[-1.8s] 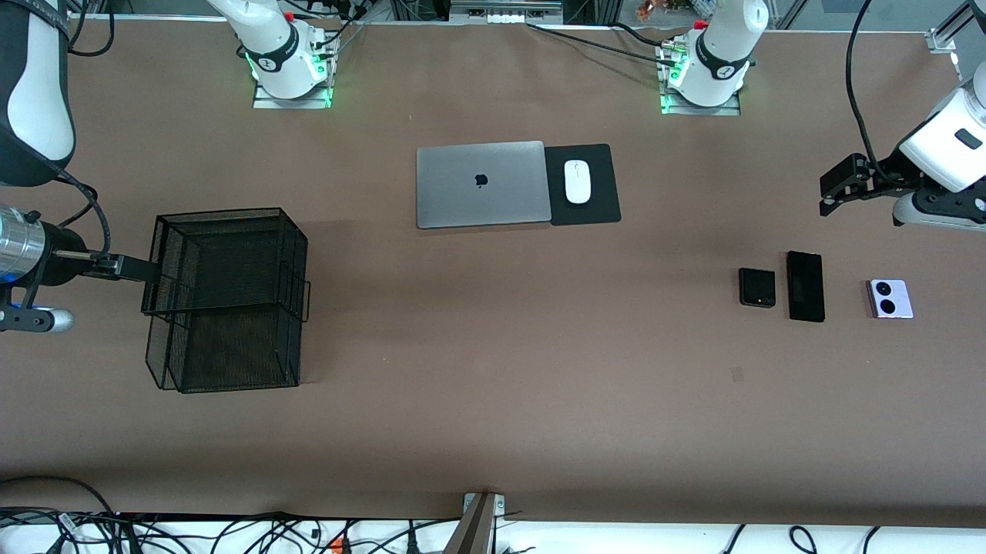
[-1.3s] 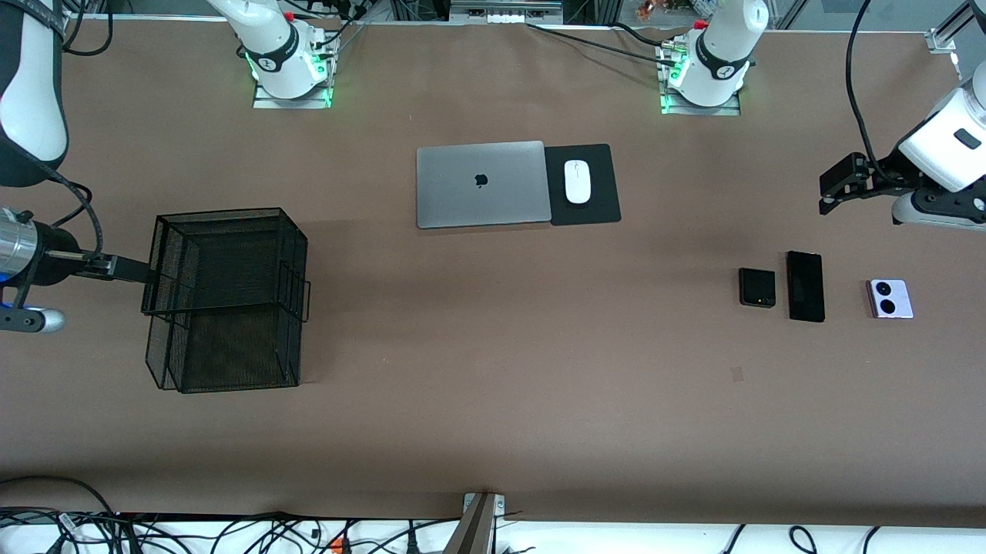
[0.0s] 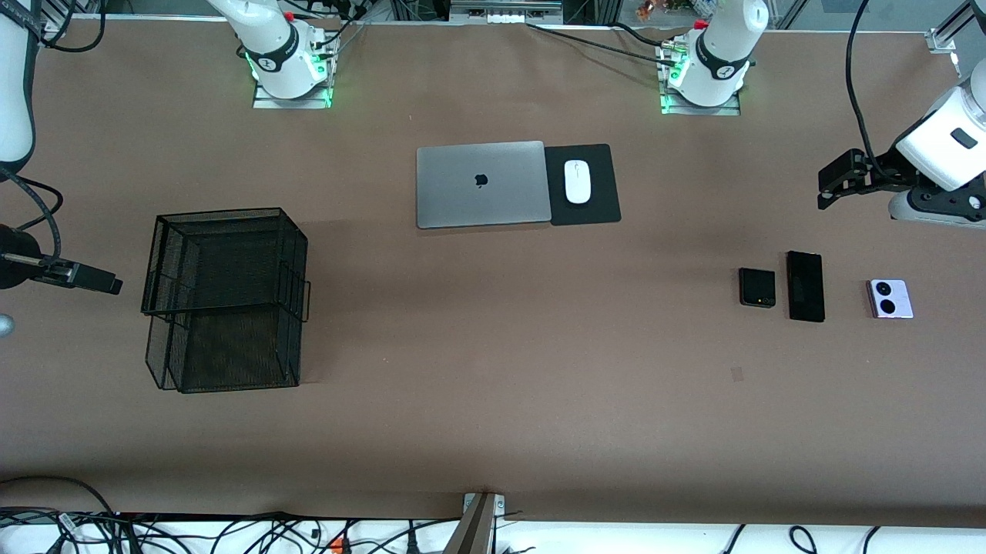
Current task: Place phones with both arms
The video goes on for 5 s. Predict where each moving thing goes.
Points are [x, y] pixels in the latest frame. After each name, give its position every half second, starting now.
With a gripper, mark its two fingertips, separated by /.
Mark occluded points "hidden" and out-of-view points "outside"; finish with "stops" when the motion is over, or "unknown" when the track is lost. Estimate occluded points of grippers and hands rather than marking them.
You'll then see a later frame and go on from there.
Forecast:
robot's left gripper: [820, 204]/[887, 212] [819, 204]/[886, 213] [817, 207]/[882, 215] [824, 224]/[890, 231] [799, 274]/[856, 286] [784, 301]/[833, 313] [753, 305]/[796, 314] [740, 294]/[781, 301] [743, 291]/[783, 297] [739, 289]/[779, 294] [733, 290]/[772, 295]

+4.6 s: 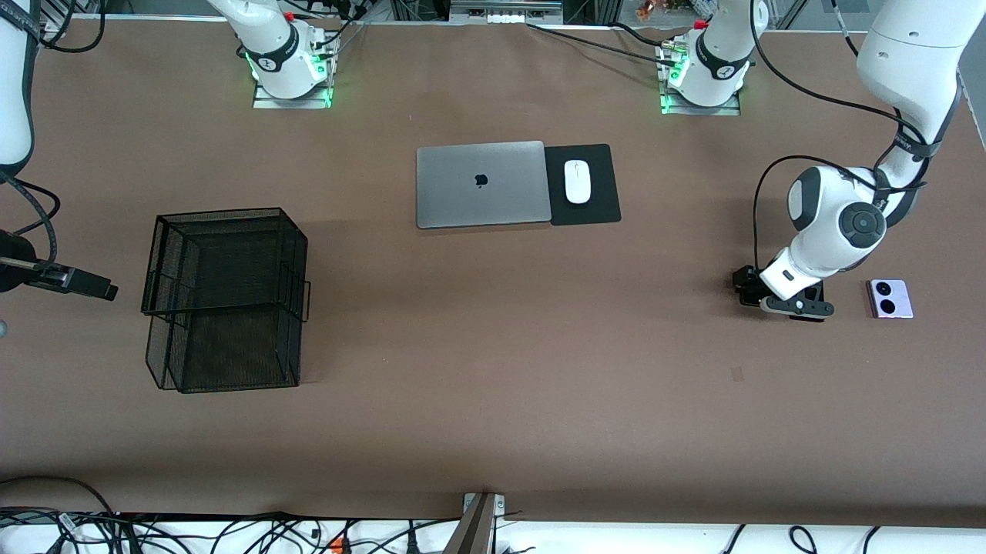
small square black flip phone: [756, 288] [756, 288] [756, 288] [758, 289] [765, 295] [705, 302] [620, 308] [532, 317] [468, 318] [439, 310] [435, 310]
robot's left gripper: [737, 289]/[777, 294] [733, 290]/[772, 295] [737, 292]/[770, 296] [738, 294]/[771, 297] [747, 300]/[781, 303] [701, 315]/[736, 314] [618, 322]/[653, 316] [519, 321]/[552, 310] [446, 331]/[476, 319] [417, 307]/[450, 305] [417, 314]/[450, 315]
robot's right gripper: [58, 283]/[113, 294] [58, 283]/[113, 294] [58, 283]/[113, 294] [58, 283]/[113, 294] [58, 283]/[113, 294] [58, 284]/[113, 295] [58, 284]/[113, 296] [81, 288]/[130, 298] [95, 288]/[143, 297] [117, 295]/[166, 302] [119, 297]/[167, 305]

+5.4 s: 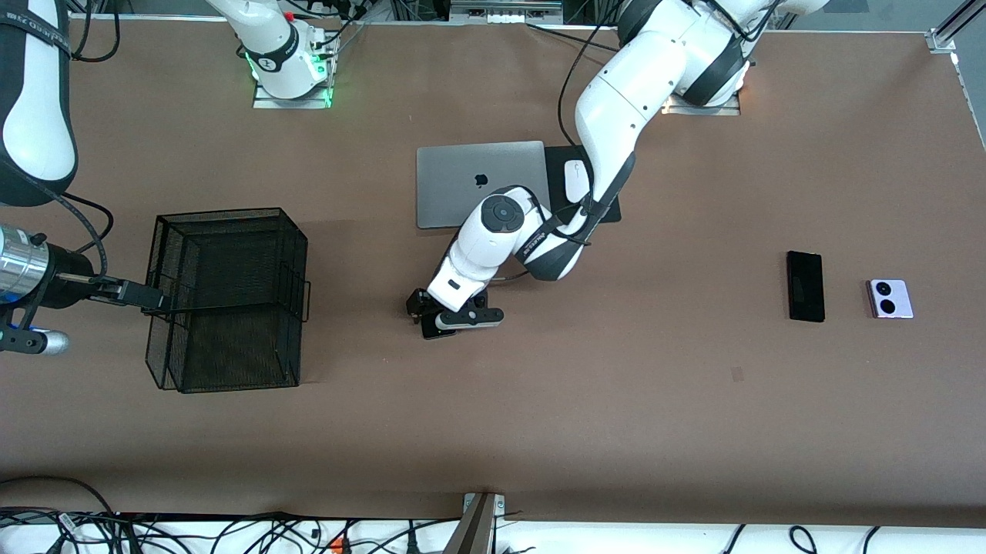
robot's left gripper: [414, 318]/[453, 316] [432, 318]/[473, 313] [499, 312]/[544, 314] [615, 310]/[659, 323] [744, 307]/[789, 327] [803, 311]/[850, 328] [817, 296]/[862, 307] [795, 285]/[837, 294] [789, 287]/[830, 294] stops
robot's right gripper: [118, 297]/[167, 305] [139, 299]/[187, 307] [240, 312]/[291, 313] [367, 321]/[414, 317] [403, 329]/[445, 323] [408, 331]/[448, 325] [420, 324]/[460, 318] stops

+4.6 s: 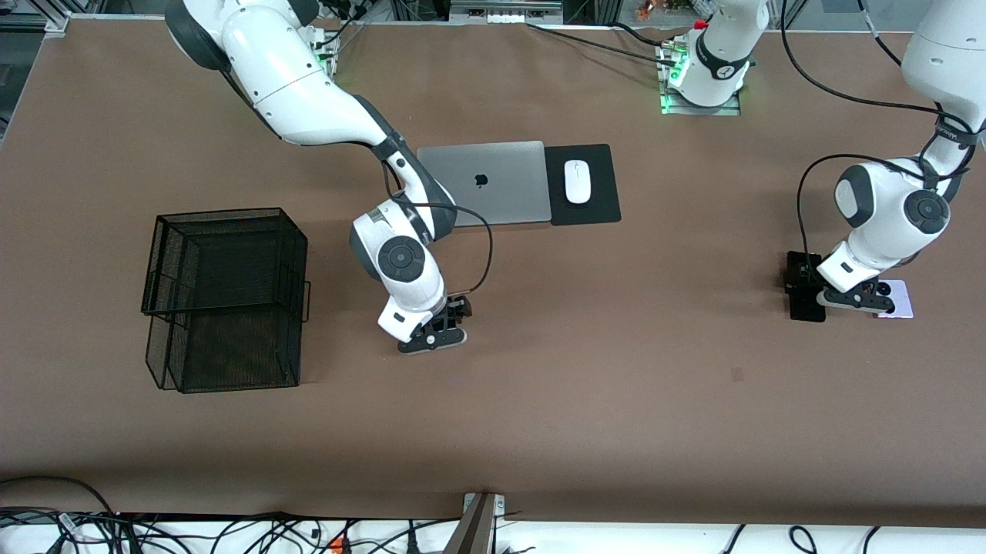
small square black flip phone: [437, 317] [437, 317] [396, 322] [271, 299] [186, 274] [188, 268] [191, 262] stops
long black smartphone: [806, 286] [809, 287] [810, 288] [810, 289] [799, 296] [778, 305] [758, 315] [674, 313] [583, 309] [491, 316] [444, 308]
robot's left gripper: [787, 290]/[827, 295] [787, 293]/[824, 296] [790, 294]/[823, 297] [790, 295]/[823, 298] [794, 299]/[827, 302] [787, 304]/[821, 306] [743, 321]/[779, 323] [667, 324]/[704, 322] [569, 319]/[604, 315] [473, 320]/[507, 317] [423, 312]/[457, 315]
robot's right gripper: [418, 328]/[458, 320] [421, 327]/[455, 320] [399, 332]/[433, 327] [237, 315]/[281, 318] [139, 271]/[184, 275] [163, 263]/[202, 265] [172, 264]/[209, 266] [160, 270]/[206, 272] [145, 277]/[194, 280] [127, 289]/[180, 291] [134, 296]/[187, 298]

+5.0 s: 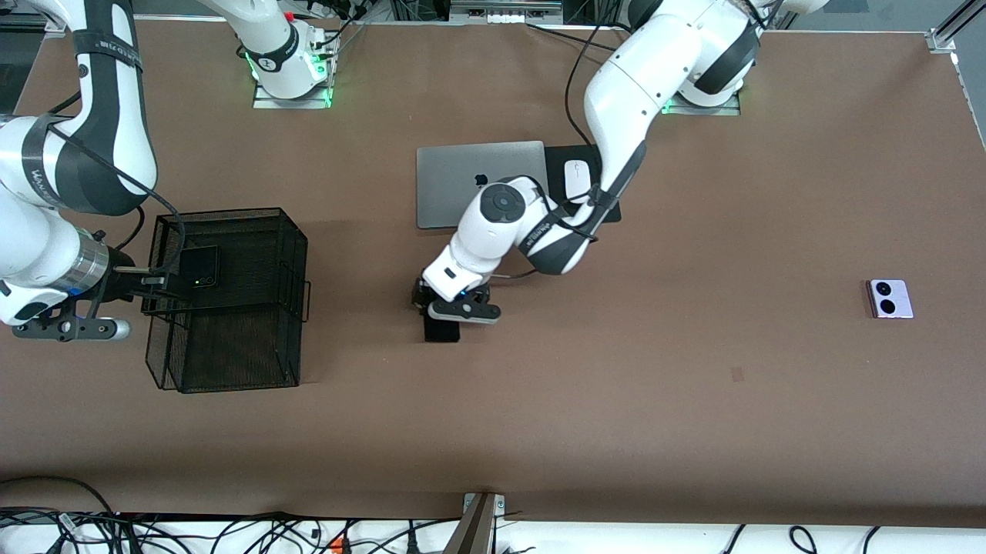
long black smartphone: [442, 308] [432, 302] [437, 314] [437, 314] [437, 314] [437, 314] [437, 314] [437, 314] [437, 314] [437, 314] [376, 318]
robot's left gripper: [422, 311]/[455, 314] [410, 301]/[443, 307] [412, 312]/[452, 317] [425, 318]/[467, 320] [503, 312]/[547, 318] [652, 301]/[696, 314] [797, 304]/[847, 315] [906, 300]/[961, 310] [918, 297]/[968, 302] [895, 302]/[939, 305] [878, 307]/[920, 309]
robot's right gripper: [134, 296]/[187, 298] [140, 296]/[192, 298] [141, 297]/[193, 298] [192, 296]/[242, 297] [294, 301]/[343, 303] [395, 321]/[439, 320] [412, 327]/[453, 323] [416, 323]/[456, 319] [416, 321]/[456, 317] [422, 322]/[454, 319] [364, 325]/[401, 324]

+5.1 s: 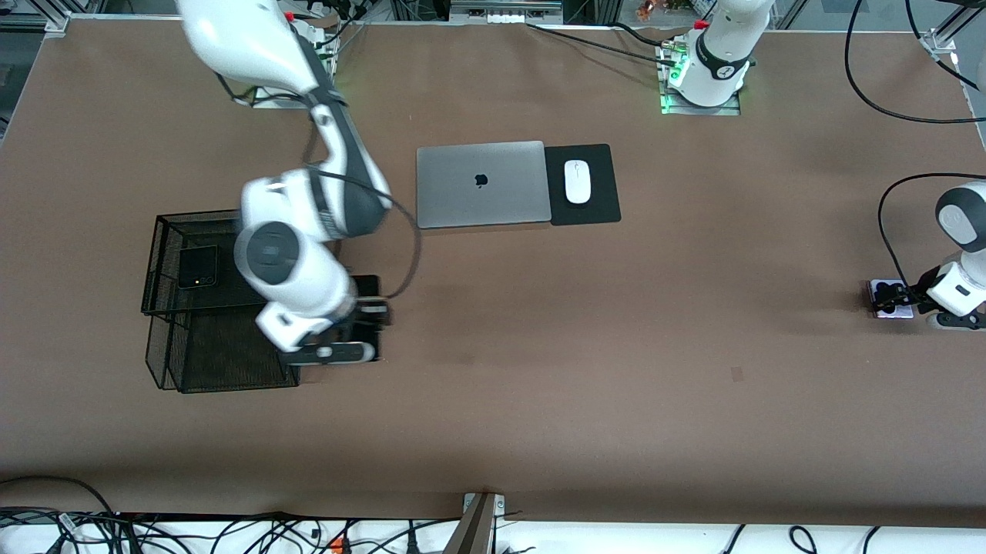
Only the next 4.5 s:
long black smartphone: [362, 319] [225, 294] [223, 272] [230, 250] [231, 251] [230, 256] stops
lavender flip phone: [890, 299] [890, 299] [890, 299] [890, 299] [864, 307] [831, 318] [772, 323] [668, 315] [567, 308] [486, 314]
robot's left gripper: [875, 307]/[917, 309] [870, 310]/[910, 310] [867, 311]/[905, 311] [870, 312]/[904, 311] [866, 314]/[900, 312] [856, 326]/[892, 323] [741, 343]/[778, 338] [655, 331]/[693, 325] [547, 319]/[584, 311] [464, 324]/[500, 317]
robot's right gripper: [340, 326]/[379, 325] [200, 302]/[242, 299] [199, 262]/[236, 262] [214, 250]/[248, 251] [220, 262]/[255, 262] [224, 263]/[258, 264] [218, 267]/[261, 267] [194, 280]/[242, 279] [193, 285]/[242, 287] [198, 287]/[246, 295]

